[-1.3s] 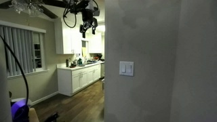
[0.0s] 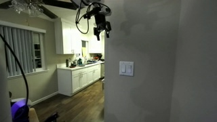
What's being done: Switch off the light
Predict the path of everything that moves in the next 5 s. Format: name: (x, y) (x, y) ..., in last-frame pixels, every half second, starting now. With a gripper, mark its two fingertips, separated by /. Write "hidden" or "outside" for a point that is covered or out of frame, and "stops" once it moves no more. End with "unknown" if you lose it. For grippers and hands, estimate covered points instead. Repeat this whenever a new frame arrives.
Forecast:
black robot gripper: (99, 40)/(108, 37) (104, 46)/(114, 43) (109, 50)/(119, 48) (109, 51)/(119, 50) (109, 55)/(120, 54) (111, 64)/(121, 64) (113, 67)/(120, 67) (117, 69)/(121, 69) (121, 71)/(122, 71) stops

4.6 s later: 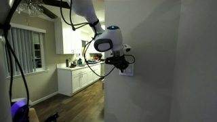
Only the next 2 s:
black robot gripper: (122, 72)/(123, 72) (122, 72)/(123, 72) (124, 78)/(125, 78) (125, 84)/(127, 84) (122, 84)/(124, 84)

